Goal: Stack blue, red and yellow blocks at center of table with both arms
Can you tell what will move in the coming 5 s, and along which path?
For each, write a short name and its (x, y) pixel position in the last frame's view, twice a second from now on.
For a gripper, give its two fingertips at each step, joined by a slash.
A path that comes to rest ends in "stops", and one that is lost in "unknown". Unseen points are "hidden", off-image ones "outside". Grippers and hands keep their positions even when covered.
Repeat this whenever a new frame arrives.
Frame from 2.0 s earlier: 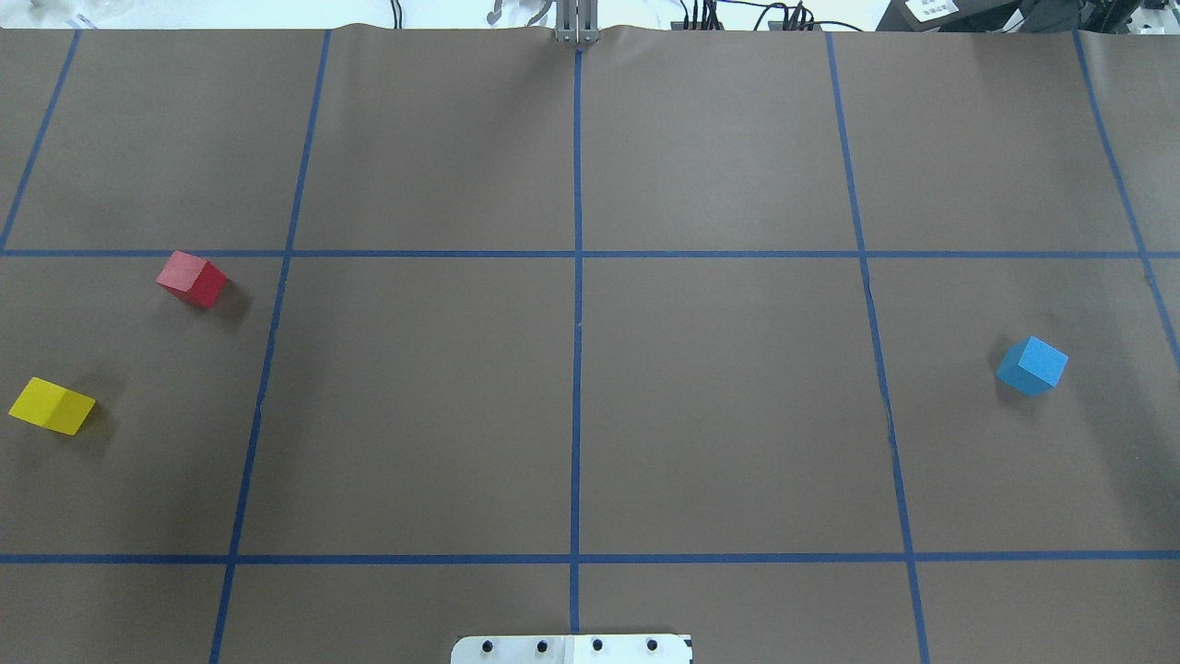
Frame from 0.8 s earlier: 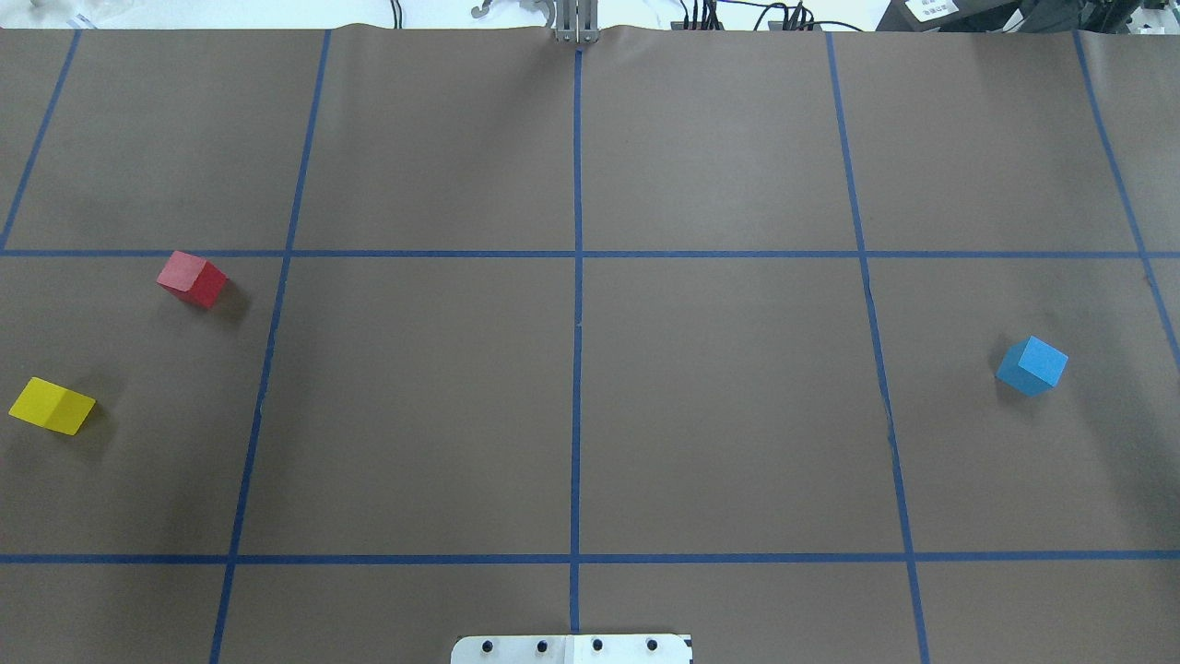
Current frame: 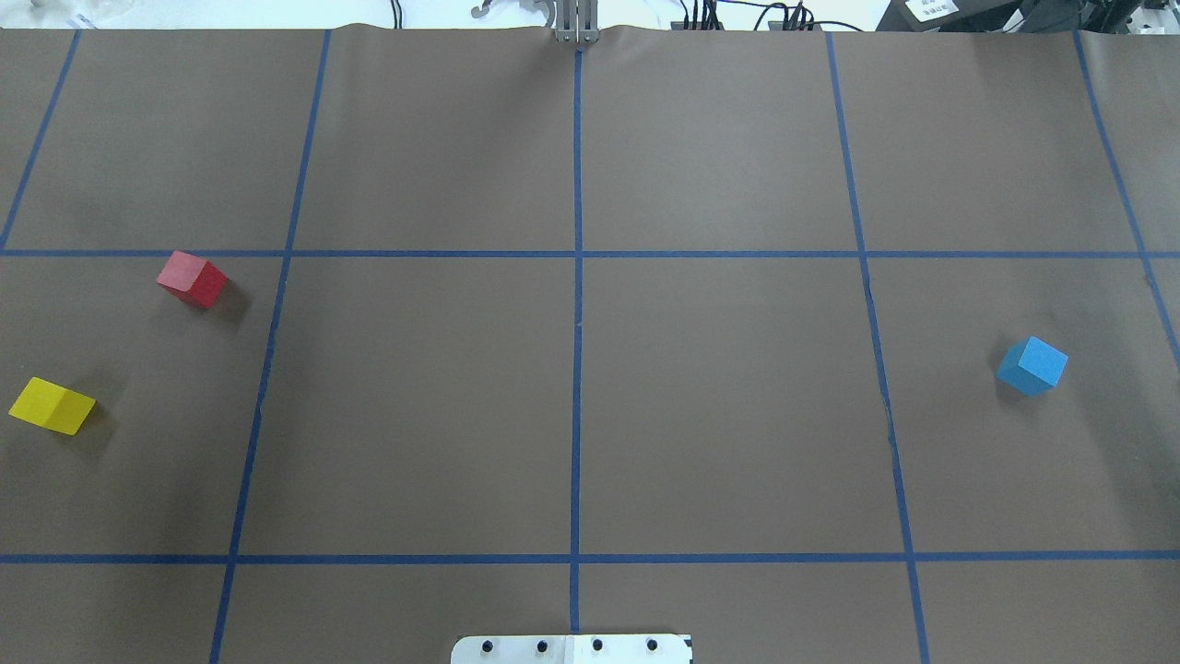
blue block: (1032, 365) (1032, 365) (1032, 365) (1032, 365) (1032, 365) (1032, 365) (1032, 365) (1032, 366) (1029, 365) (985, 336) (822, 315)
robot's right gripper: outside outside (1162, 313)/outside (1069, 328)/(1140, 335) (1039, 348)/(1110, 361) (1030, 357)/(1102, 370) (1003, 358)/(1072, 375) (993, 364)/(1058, 385) (999, 366)/(1040, 379) (966, 334)/(1003, 346) (794, 320)/(832, 327)

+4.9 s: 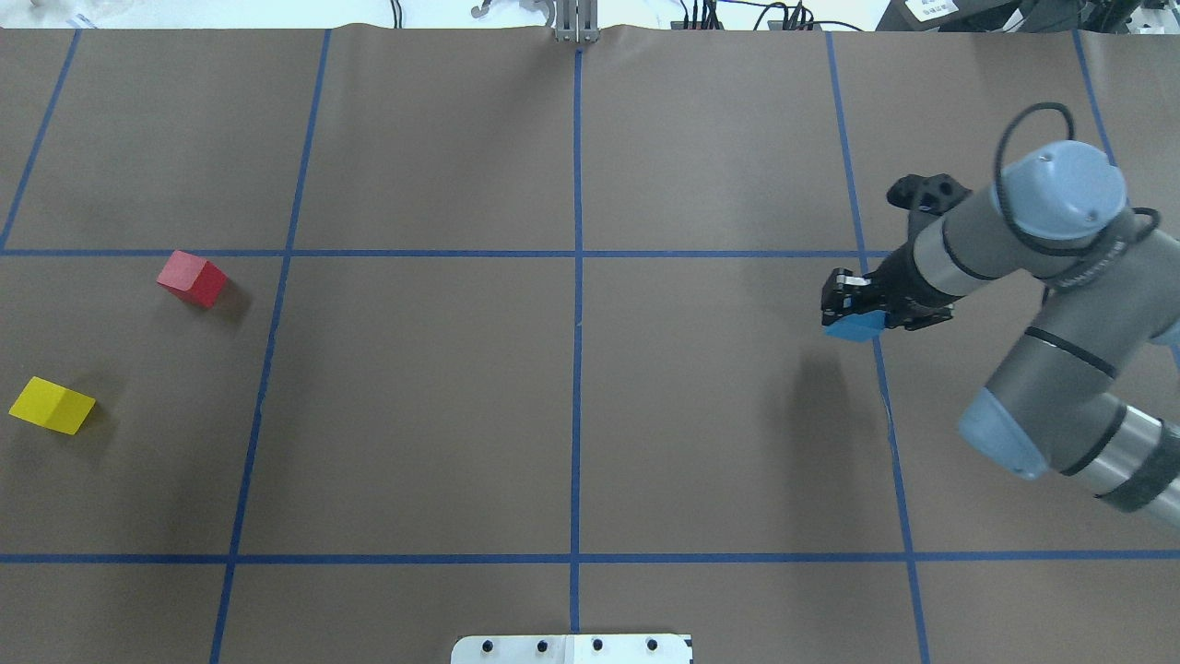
blue block: (857, 315) (701, 318) (625, 324) (606, 327) (589, 331) (584, 334) stops
robot's left gripper: outside outside outside outside outside outside outside outside outside outside (50, 286)/(110, 306)
robot's right gripper: (833, 320)/(871, 328) (658, 326)/(697, 330) (579, 326)/(618, 328) (575, 336)/(613, 338) (570, 340)/(607, 340) (565, 342)/(603, 343) (559, 342)/(597, 342) (552, 343)/(604, 343) (549, 332)/(616, 333) (597, 308)/(670, 312) (680, 302)/(753, 307)

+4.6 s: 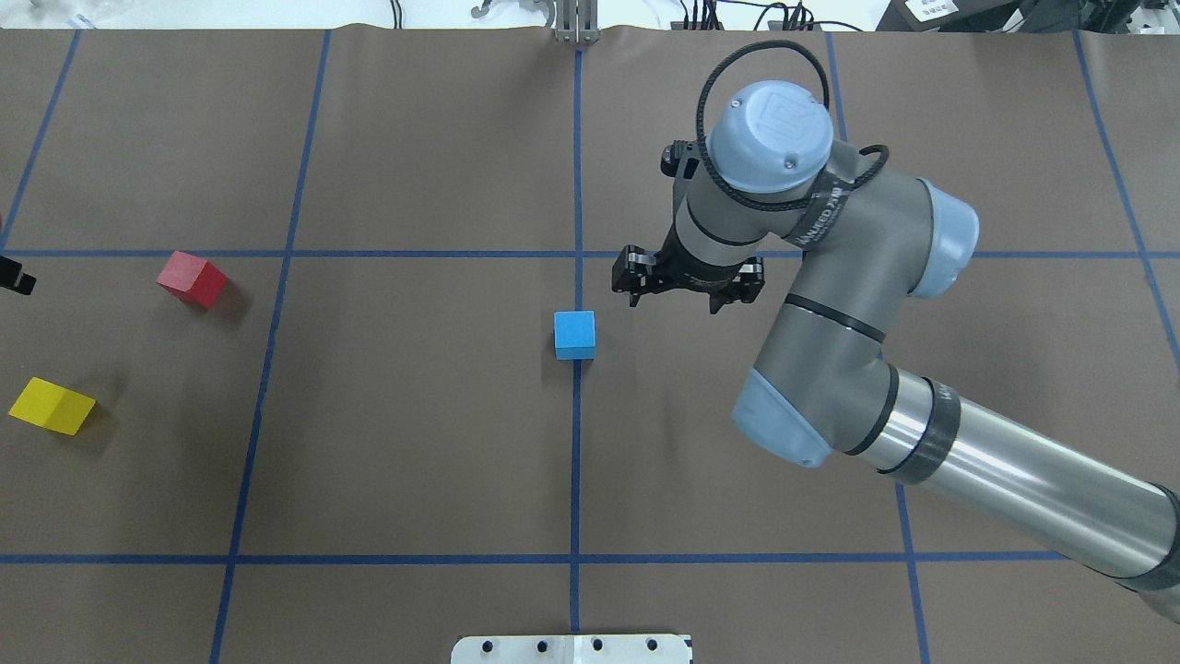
red block: (192, 278) (192, 278) (192, 278) (192, 278) (192, 278) (192, 280) (216, 269) (260, 249) (320, 235) (494, 275) (561, 295)
robot's left gripper: outside/(16, 281) (83, 284)/(140, 306) (153, 268)/(208, 290) (161, 271)/(214, 292) (171, 269)/(224, 288) (176, 270)/(224, 288) (181, 282)/(212, 292) (183, 251)/(219, 258) (291, 239)/(333, 241) (476, 281)/(520, 283) (542, 303)/(584, 303)
robot's right gripper: (626, 302)/(699, 307) (688, 303)/(761, 308) (705, 307)/(778, 311) (708, 308)/(780, 313) (710, 308)/(782, 312) (714, 307)/(786, 312) (715, 307)/(787, 311) (719, 301)/(791, 306) (785, 278)/(857, 280) (929, 258)/(1002, 257) (985, 255)/(1059, 255)

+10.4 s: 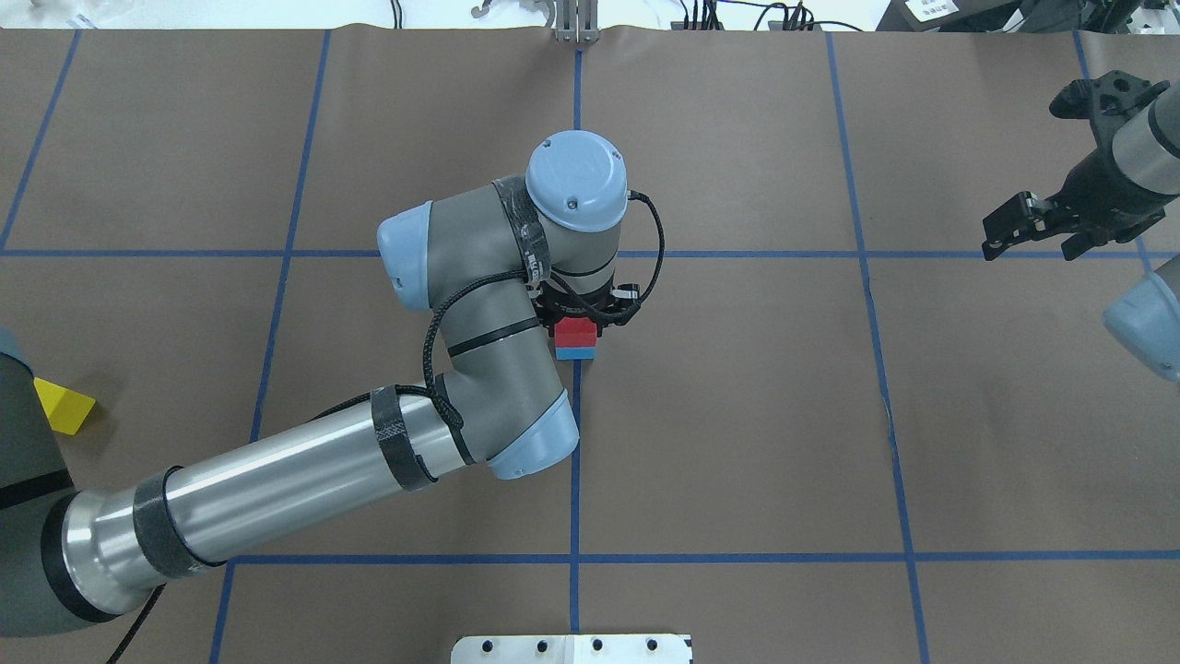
robot's left gripper: (556, 330)/(596, 331) (557, 331)/(597, 331) (547, 328)/(609, 329) (536, 301)/(612, 301) (314, 350)/(389, 361) (140, 405)/(206, 423) (43, 360)/(110, 385) (10, 357)/(76, 383) (11, 364)/(76, 388) (20, 378)/(83, 400) (29, 377)/(87, 400)

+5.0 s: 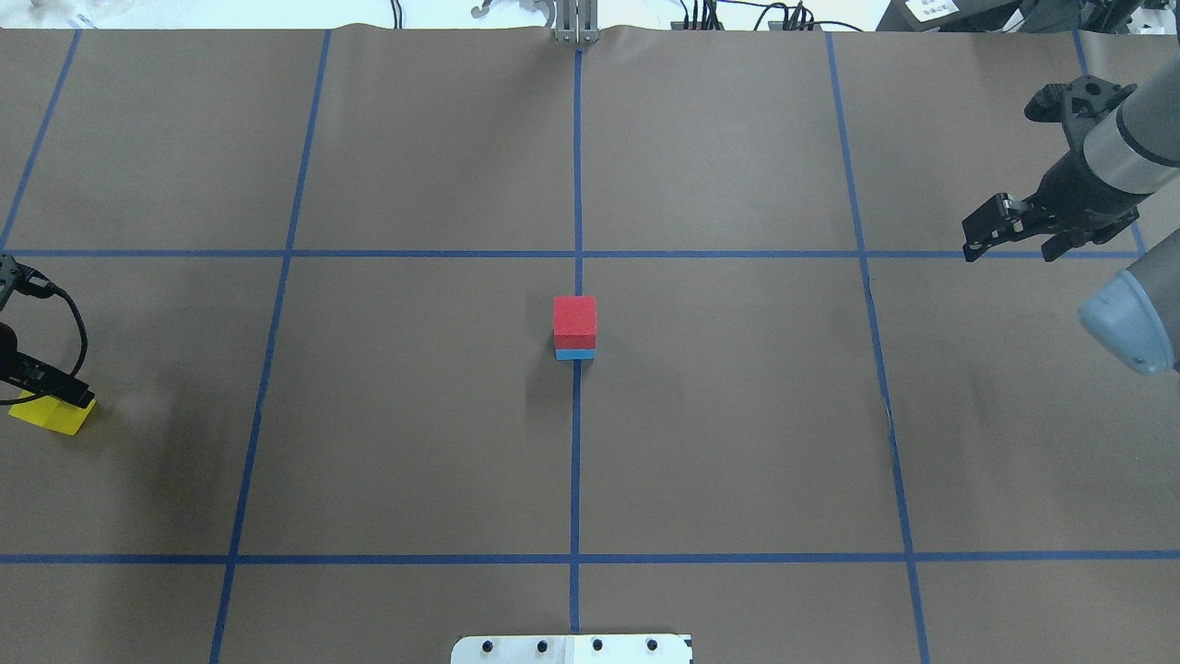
yellow block: (52, 406) (52, 406) (52, 406) (50, 403) (97, 377) (266, 315) (484, 283) (561, 287) (575, 297) stops
robot's left gripper: (30, 377)/(87, 400) (35, 375)/(91, 397) (25, 388)/(81, 407) (28, 392)/(81, 408) (72, 384)/(105, 391) (238, 303)/(278, 306) (460, 279)/(504, 279) (551, 285)/(595, 284) (555, 296)/(599, 295) stops

